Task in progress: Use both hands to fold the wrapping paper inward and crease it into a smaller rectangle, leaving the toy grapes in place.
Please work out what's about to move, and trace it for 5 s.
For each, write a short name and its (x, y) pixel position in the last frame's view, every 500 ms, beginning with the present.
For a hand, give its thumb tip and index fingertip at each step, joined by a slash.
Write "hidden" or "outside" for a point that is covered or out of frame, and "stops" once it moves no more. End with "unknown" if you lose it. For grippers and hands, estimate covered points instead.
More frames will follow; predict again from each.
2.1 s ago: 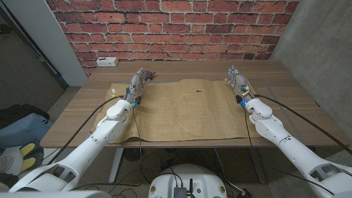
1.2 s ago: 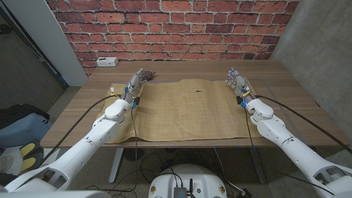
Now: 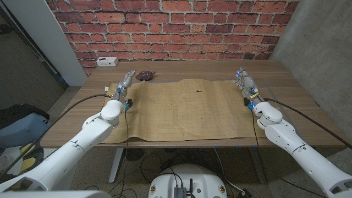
left robot hand: (134, 71)/(131, 71) (128, 72)/(123, 73) (121, 73)/(115, 75) (114, 75)/(107, 77) (107, 76)/(101, 80) (102, 78)/(98, 83) (102, 80)/(99, 85) (102, 81)/(100, 87) (103, 83)/(104, 90) (105, 83)/(109, 89) (109, 79)/(115, 83)
right robot hand: (241, 68)/(238, 72) (241, 68)/(238, 72) (241, 68)/(238, 72) (241, 68)/(238, 72) (241, 70)/(237, 75) (240, 73)/(237, 79) (240, 75)/(237, 81) (240, 77)/(237, 82) (239, 79)/(236, 85) (239, 81)/(235, 88) (240, 82)/(236, 89)

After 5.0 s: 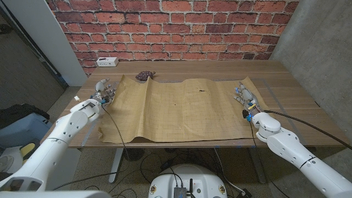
brown wrapping paper with floral side: (184, 109) (183, 110) (183, 110) (182, 110) (181, 107) (179, 102) (178, 98) (181, 97) (185, 97) (189, 98) (192, 98)
left robot hand: (109, 79)/(115, 83) (113, 77)/(116, 82) (116, 77)/(119, 79) (120, 79)/(121, 78) (122, 73)/(121, 72) (123, 64)/(123, 65) (128, 56)/(127, 58) (138, 52)/(136, 55) (148, 52)/(146, 55) (158, 55)/(156, 57) (164, 57)/(164, 58)
right robot hand: (240, 82)/(236, 89) (241, 82)/(237, 89) (242, 82)/(238, 89) (243, 84)/(239, 90) (240, 87)/(239, 92) (237, 88)/(236, 93) (232, 89)/(231, 94) (227, 89)/(227, 94) (225, 90)/(224, 95) stops

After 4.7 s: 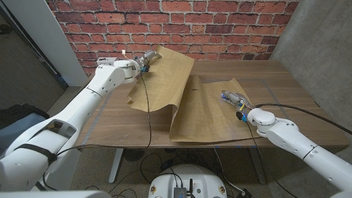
brown wrapping paper with floral side: (190, 98) (194, 99) (204, 108) (209, 113) stops
left robot hand: (161, 56)/(159, 57) (167, 57)/(167, 58) (174, 49)/(177, 56) (180, 49)/(184, 56) (176, 53)/(180, 56) (168, 55)/(172, 55) (166, 61)/(170, 61) (165, 67)/(168, 69) (162, 66)/(166, 68) (163, 67)/(166, 70) (167, 71)/(168, 75)

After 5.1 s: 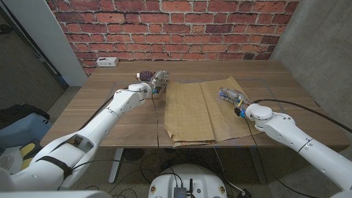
brown wrapping paper with floral side: (208, 111) (208, 111) (210, 112) (210, 113) (207, 111) (206, 107) (206, 101) (209, 99) (212, 97) (215, 95) (217, 94)
left robot hand: (168, 72)/(169, 75) (172, 77)/(171, 82) (181, 87)/(177, 87) (180, 91)/(177, 90) (175, 85)/(173, 86) (174, 79)/(174, 82) (178, 73)/(178, 77) (185, 64)/(186, 74) (189, 57)/(192, 69) (191, 51)/(199, 63) (193, 47)/(205, 60)
right robot hand: (220, 88)/(220, 93) (221, 89)/(221, 93) (221, 89)/(221, 94) (221, 91)/(221, 95) (223, 92)/(225, 96) (221, 87)/(222, 92) (217, 80)/(216, 84) (209, 80)/(209, 80) (209, 74)/(208, 75) (211, 65)/(208, 71) (211, 62)/(211, 69)

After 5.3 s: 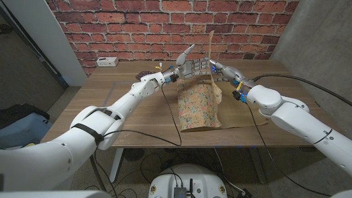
brown wrapping paper with floral side: (218, 93) (219, 95) (219, 95) (219, 96) (219, 96) (220, 99) stops
left robot hand: (194, 45)/(209, 59) (196, 46)/(210, 60) (198, 48)/(211, 62) (201, 50)/(213, 63) (206, 52)/(215, 65) (207, 57)/(215, 68) (200, 68)/(204, 73) (191, 70)/(192, 73) (191, 64)/(193, 67) (191, 58)/(194, 60) (189, 59)/(192, 61)
right robot hand: (210, 61)/(212, 67) (218, 56)/(218, 65) (218, 65)/(225, 63) (221, 65)/(231, 57) (226, 58)/(237, 49) (222, 61)/(230, 49) (215, 67)/(221, 59) (211, 74)/(214, 69) (209, 81)/(210, 77) (207, 88)/(207, 85) (211, 93)/(210, 90)

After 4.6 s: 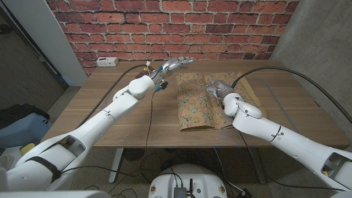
brown wrapping paper with floral side: (219, 101) (221, 101) (223, 102) (225, 101) (227, 101) (229, 101) (231, 100) (232, 98) stops
left robot hand: (191, 58)/(194, 60) (189, 59)/(192, 61) (187, 62)/(190, 63) (185, 67)/(186, 69) (183, 72)/(182, 75) (182, 76)/(180, 80) (184, 78)/(185, 84) (187, 73)/(190, 78) (189, 73)/(193, 79) (193, 77)/(194, 81) (196, 81)/(195, 83)
right robot hand: (207, 89)/(207, 85) (212, 94)/(210, 91) (217, 97)/(213, 96) (219, 98)/(215, 96) (221, 98)/(216, 96) (223, 98)/(218, 96) (223, 97)/(219, 96) (223, 97)/(219, 95) stops

